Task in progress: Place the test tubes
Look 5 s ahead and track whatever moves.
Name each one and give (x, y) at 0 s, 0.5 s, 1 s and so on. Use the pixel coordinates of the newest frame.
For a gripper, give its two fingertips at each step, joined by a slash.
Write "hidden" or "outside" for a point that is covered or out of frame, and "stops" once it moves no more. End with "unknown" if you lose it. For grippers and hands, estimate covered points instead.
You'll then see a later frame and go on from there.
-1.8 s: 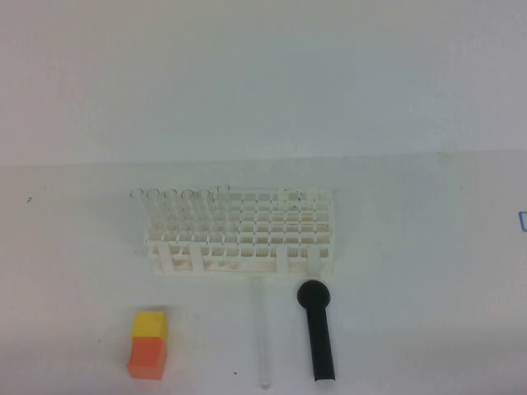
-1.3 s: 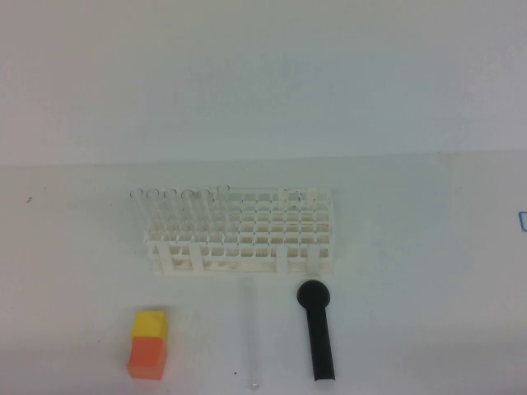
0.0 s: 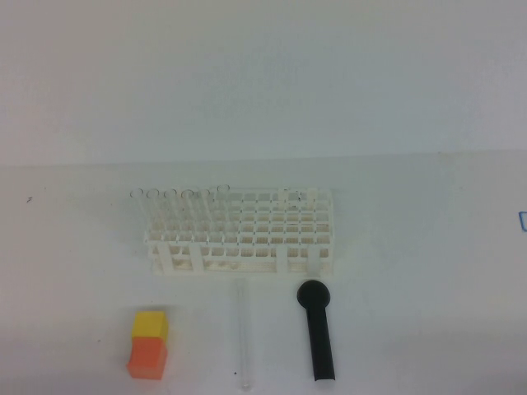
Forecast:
left gripper: outside outside outside outside outside outside outside (206, 323)/(240, 343) (210, 337)/(246, 353) (216, 354)/(253, 366) (221, 372)/(260, 379)

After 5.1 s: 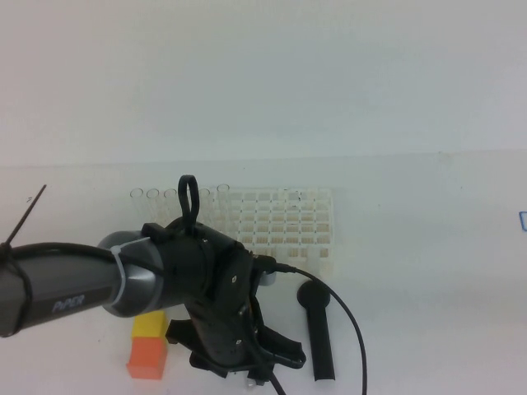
clear glass test tube: (249, 333) (236, 335) (232, 295) (203, 169) (174, 229) (178, 221) (193, 232) (205, 240) (202, 239) (196, 243) (191, 248)
left gripper: (222, 375)/(262, 382) (226, 382)/(245, 384) (224, 350)/(245, 352) (194, 231)/(214, 237) (186, 277)/(210, 295) (197, 264)/(221, 281) (207, 274)/(230, 291) (215, 281)/(237, 298) (211, 278)/(234, 296) (204, 272)/(233, 293) (196, 266)/(232, 291)
right gripper: outside outside outside outside outside (377, 261)/(393, 196) (263, 231)/(286, 169) (170, 207)/(197, 150) (162, 204)/(182, 161) (154, 209)/(170, 173) (146, 214)/(158, 186)

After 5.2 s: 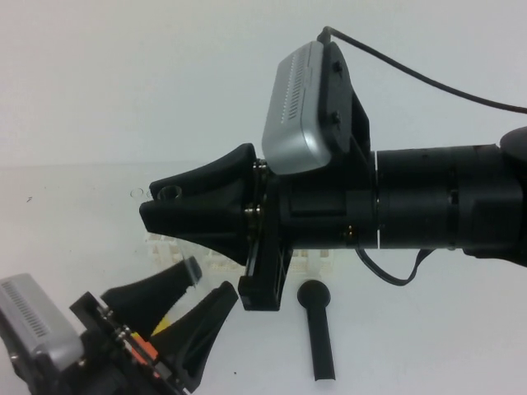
clear glass test tube: (189, 249) (208, 230) (226, 211) (245, 193) (263, 182) (275, 169) (265, 154) (252, 168) (238, 189) stops
left gripper: (194, 263)/(231, 290) (157, 307)/(185, 326) (120, 350)/(138, 363) (91, 385)/(101, 393) stops
right gripper: (143, 216)/(153, 191) (161, 191)/(172, 168) (179, 167)/(191, 145) (197, 146)/(211, 124) (216, 133)/(231, 113) (234, 118)/(250, 101) (247, 95)/(265, 87) (237, 114)/(256, 107) (222, 142)/(240, 135) (222, 145)/(240, 138) (221, 146)/(238, 139)

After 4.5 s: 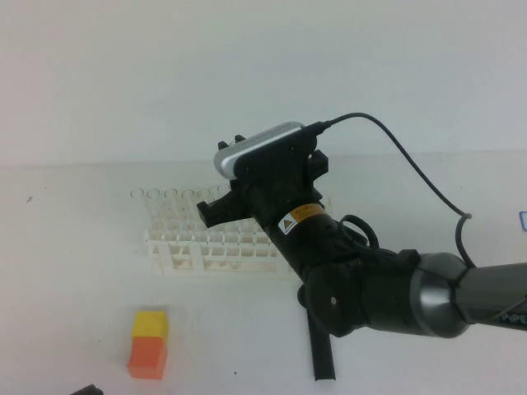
clear glass test tube: (237, 191) (236, 192) (234, 194) (233, 195) (233, 197) (235, 200) (237, 204) (238, 209) (239, 215) (240, 221) (240, 222)
right gripper: (222, 145)/(240, 138) (221, 146)/(238, 139) (217, 148)/(235, 141) (217, 150)/(235, 143) (217, 152)/(235, 145) (220, 157)/(238, 150) (223, 161)/(241, 155) (225, 167)/(242, 161) (226, 175)/(243, 169) (226, 183)/(244, 177) (226, 184)/(244, 179)

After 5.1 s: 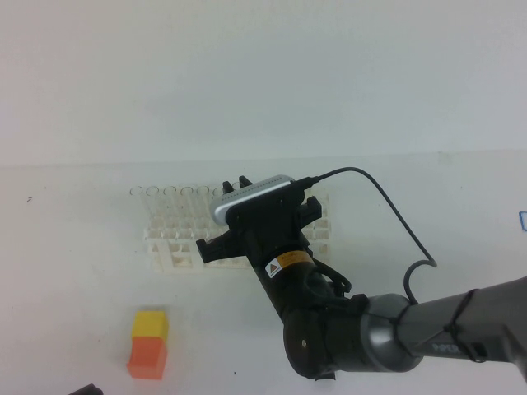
right gripper: (226, 184)/(244, 179) (226, 202)/(249, 194) (221, 160)/(248, 151) outside outside outside outside outside outside outside outside

